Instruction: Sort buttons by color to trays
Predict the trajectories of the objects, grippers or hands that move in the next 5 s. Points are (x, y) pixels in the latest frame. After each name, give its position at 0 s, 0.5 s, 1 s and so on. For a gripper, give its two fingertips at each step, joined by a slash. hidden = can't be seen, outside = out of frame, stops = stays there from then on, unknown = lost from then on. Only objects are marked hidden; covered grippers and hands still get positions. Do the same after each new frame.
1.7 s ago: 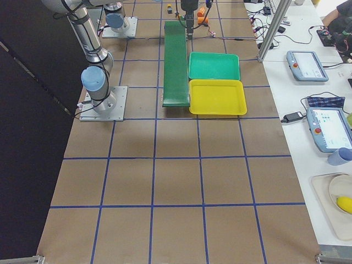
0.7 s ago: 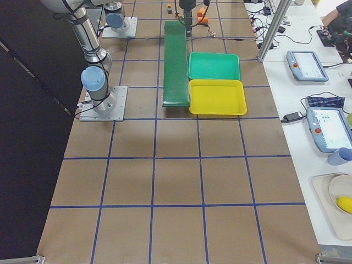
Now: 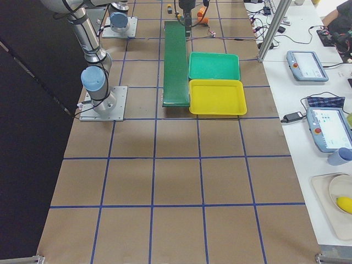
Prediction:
orange cylinder: (203, 20) (203, 20) (203, 20) (202, 15) (202, 10) (192, 15) (181, 20) (175, 24) (174, 27) (173, 29) (174, 30)
robot's left gripper: outside/(205, 5) (204, 13)/(204, 19) (201, 18)/(200, 23) (201, 20)/(200, 23) (199, 12)/(198, 15) (185, 17)/(181, 19) (175, 22)/(170, 24) (176, 23)/(170, 25) (179, 20)/(169, 23) (190, 10)/(180, 13) (194, 12)/(185, 15)

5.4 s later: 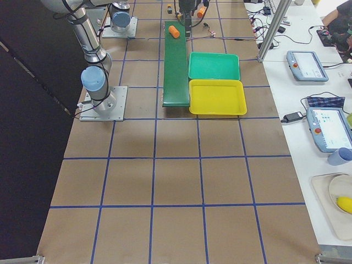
orange cylinder: (174, 31) (174, 33) (174, 35) (174, 37) (174, 38) (174, 40) (174, 41) (174, 43) (174, 44) (174, 46) (174, 48)
green push button: hidden hidden hidden hidden hidden (177, 24) (176, 27) (176, 29) (176, 31) (176, 32) (176, 34)
robot's left gripper: (191, 18)/(182, 20) (193, 22)/(184, 24) (192, 22)/(188, 24) (195, 15)/(192, 17) (187, 15)/(187, 18) (176, 25)/(177, 28) (177, 24)/(178, 29) (186, 10)/(188, 16) (185, 10)/(188, 15) (185, 14)/(188, 19) (185, 17)/(187, 20)

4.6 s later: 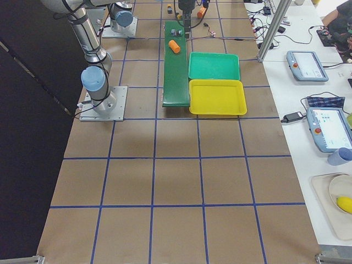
orange cylinder: (174, 46) (174, 48) (174, 50) (174, 52) (174, 53) (174, 55) (175, 56) (175, 58) (175, 60) (175, 62) (175, 64)
green push button: (176, 32) (176, 34) (176, 36) (176, 37) (176, 39) (177, 40) (177, 42) (177, 44) hidden hidden hidden
robot's left gripper: (185, 15)/(188, 19) (186, 17)/(187, 20) (188, 11)/(189, 13) (182, 17)/(183, 19) (178, 27)/(178, 29) (182, 18)/(183, 24) outside/(190, 7) outside/(188, 2) (184, 4)/(186, 9) (180, 12)/(179, 17) (179, 15)/(176, 20)
robot's right gripper: (186, 27)/(187, 37) (186, 27)/(187, 37) (186, 27)/(187, 37) (186, 27)/(187, 37) (186, 27)/(187, 37) (186, 27)/(187, 37) (184, 28)/(184, 38) (184, 33)/(183, 43) (176, 53)/(176, 63) (174, 61)/(173, 71) (174, 62)/(173, 72)

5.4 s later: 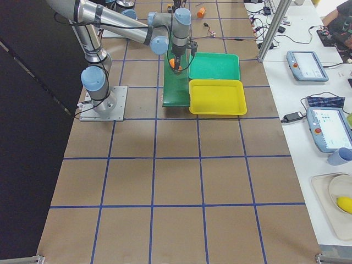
orange cylinder: (175, 65) (175, 68) (175, 70) (175, 72) (175, 74) (175, 76) (176, 77) (176, 79) (176, 81) (177, 83) (177, 85)
green push button: hidden hidden hidden (177, 56) (177, 58) (177, 60) (177, 62) (177, 64) (177, 65) (177, 67) (177, 69)
robot's left gripper: (178, 14)/(175, 19) (179, 12)/(177, 15) (182, 13)/(181, 16) (182, 18)/(182, 21) (177, 27)/(179, 30) (175, 27)/(177, 31) (177, 15)/(180, 21) (173, 5)/(174, 11) (168, 4)/(169, 10) (168, 6)/(168, 10) (169, 8)/(169, 13)

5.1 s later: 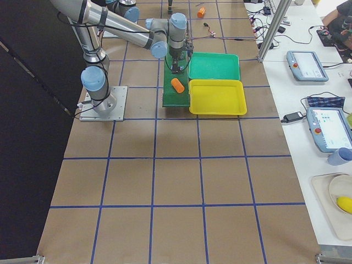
orange cylinder: (178, 85) (178, 87) (178, 90) (178, 92) (178, 94) (181, 96) (183, 97) (185, 99) (185, 101) (188, 110) (190, 119)
green push button: (177, 69) (177, 71) (177, 73) (178, 73) (180, 72) (190, 72) (199, 72) (208, 72) stops
green push button: (178, 57) (178, 59) (178, 61) (178, 62) (178, 64) (178, 66) (179, 67) (179, 69) (179, 71) (185, 70) (192, 68)
yellow push button: (169, 9) (169, 9) (169, 9) (172, 7) (175, 6) (175, 12) (175, 18) (175, 23) hidden hidden hidden
robot's left gripper: (169, 8)/(169, 12) (170, 7)/(170, 12) (169, 10)/(169, 14) (170, 9)/(170, 13) (175, 7)/(175, 11) (179, 14)/(179, 18) (177, 23)/(176, 28) (175, 25)/(175, 31) (182, 16)/(183, 21) outside/(195, 5) outside/(201, 6)
robot's right gripper: (174, 64)/(174, 74) (174, 64)/(174, 74) (174, 67)/(174, 77) (174, 70)/(174, 77) (179, 70)/(179, 75) (202, 65)/(202, 69) (208, 66)/(208, 71) (203, 61)/(204, 72) (184, 62)/(186, 73) (178, 67)/(179, 76) (181, 75)/(181, 78)

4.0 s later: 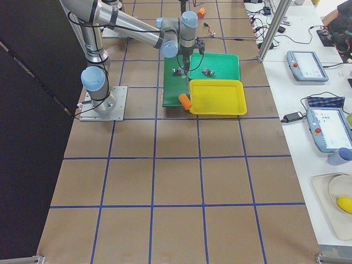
orange cylinder: (185, 101) (188, 110) (190, 119) (192, 127) (189, 127) stops
orange cylinder: (201, 12) hidden hidden hidden (201, 12) (201, 12) (201, 12) (197, 12) (192, 12) (187, 12) hidden
green push button: (179, 71) (185, 70) (192, 68) (199, 67) (213, 74) stops
yellow push button: hidden hidden hidden (178, 56) (178, 58) (178, 60) (178, 62) (178, 64) (178, 65) (178, 67) (178, 69)
robot's left gripper: (182, 16)/(183, 21) outside/(195, 5) outside/(201, 6) (206, 7)/(202, 12) (205, 9)/(201, 14) (204, 10)/(201, 14) (203, 11)/(200, 16) (201, 13)/(199, 18) (199, 8)/(199, 13) (187, 12)/(189, 17) (179, 21)/(179, 27)
robot's right gripper: (184, 62)/(186, 73) (178, 67)/(179, 76) (181, 75)/(181, 78) (202, 65)/(202, 69) (211, 65)/(212, 69) (207, 62)/(210, 73) (189, 66)/(191, 77) (180, 70)/(180, 81) (179, 69)/(179, 80) (179, 68)/(179, 79) (178, 62)/(177, 72)

